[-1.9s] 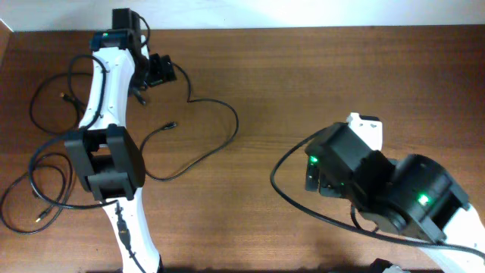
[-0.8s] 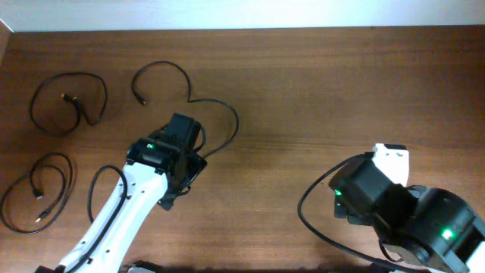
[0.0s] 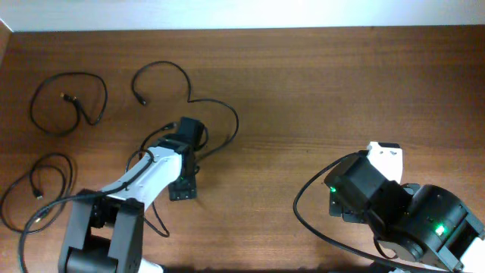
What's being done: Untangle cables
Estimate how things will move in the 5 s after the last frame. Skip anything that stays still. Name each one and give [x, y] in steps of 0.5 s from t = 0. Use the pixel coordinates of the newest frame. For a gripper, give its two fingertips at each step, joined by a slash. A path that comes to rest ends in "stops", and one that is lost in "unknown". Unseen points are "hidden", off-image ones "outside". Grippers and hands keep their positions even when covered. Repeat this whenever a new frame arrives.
long black cable: [184, 123] [186, 105] [186, 82] [183, 85] [181, 89] stops
robot's left gripper: [184, 193]/[181, 160] [169, 147]/[169, 147] [149, 92]/[155, 83] [138, 107]/[165, 85] [117, 159]/[154, 141] [123, 197]/[160, 178] [117, 213]/[153, 196] [129, 203]/[162, 188] [131, 178]/[163, 166] [140, 164]/[179, 166] [146, 165]/[185, 169]
robot's right gripper: [340, 189]/[391, 193] [336, 187]/[386, 192] [336, 188]/[385, 192] [336, 188]/[386, 192] [313, 171]/[359, 178] stops

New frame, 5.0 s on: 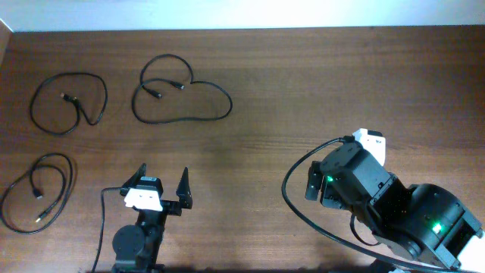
robot's right gripper: [312, 172]/[358, 179] [312, 172]/[358, 179] [313, 173]/[360, 180] [344, 156]/[394, 166] [384, 146]/[434, 164] [370, 151]/[418, 161] [376, 157]/[423, 161] [359, 165]/[401, 165] [360, 165]/[401, 165] [356, 163]/[397, 163] [355, 164]/[395, 163]

